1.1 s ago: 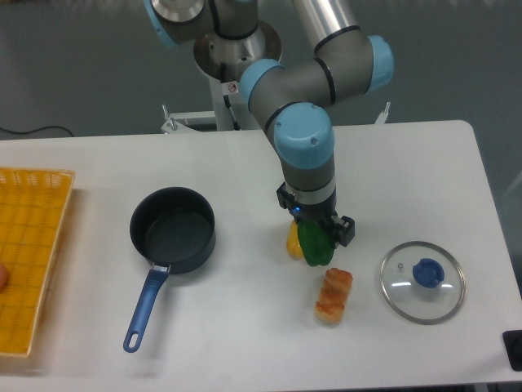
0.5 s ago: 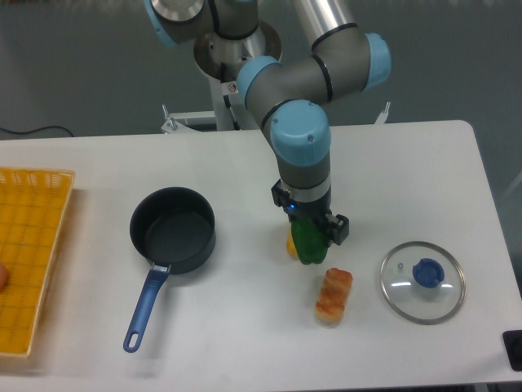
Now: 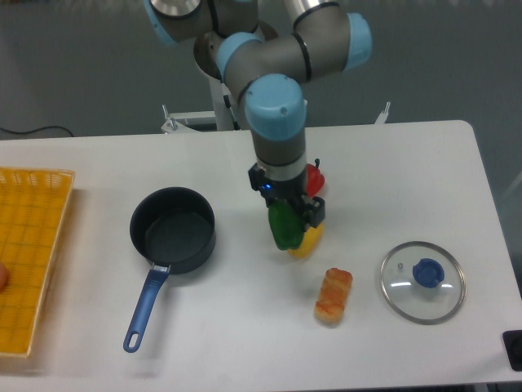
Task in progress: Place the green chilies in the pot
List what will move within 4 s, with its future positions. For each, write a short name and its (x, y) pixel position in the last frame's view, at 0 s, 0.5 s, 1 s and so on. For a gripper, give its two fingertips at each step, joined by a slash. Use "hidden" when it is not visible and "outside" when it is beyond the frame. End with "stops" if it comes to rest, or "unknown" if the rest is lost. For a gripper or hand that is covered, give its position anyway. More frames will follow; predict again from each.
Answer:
green pepper: (285, 225) (234, 225) (187, 223) (172, 220) (170, 224) (175, 228) (187, 221) stops
gripper: (301, 223)/(279, 209) (251, 224)/(228, 210) (195, 222)/(174, 210) (184, 213)/(165, 200) (183, 225)/(164, 211) (187, 230)/(160, 211) (189, 231)/(159, 210) (207, 224)/(172, 206) (251, 230)/(214, 210)

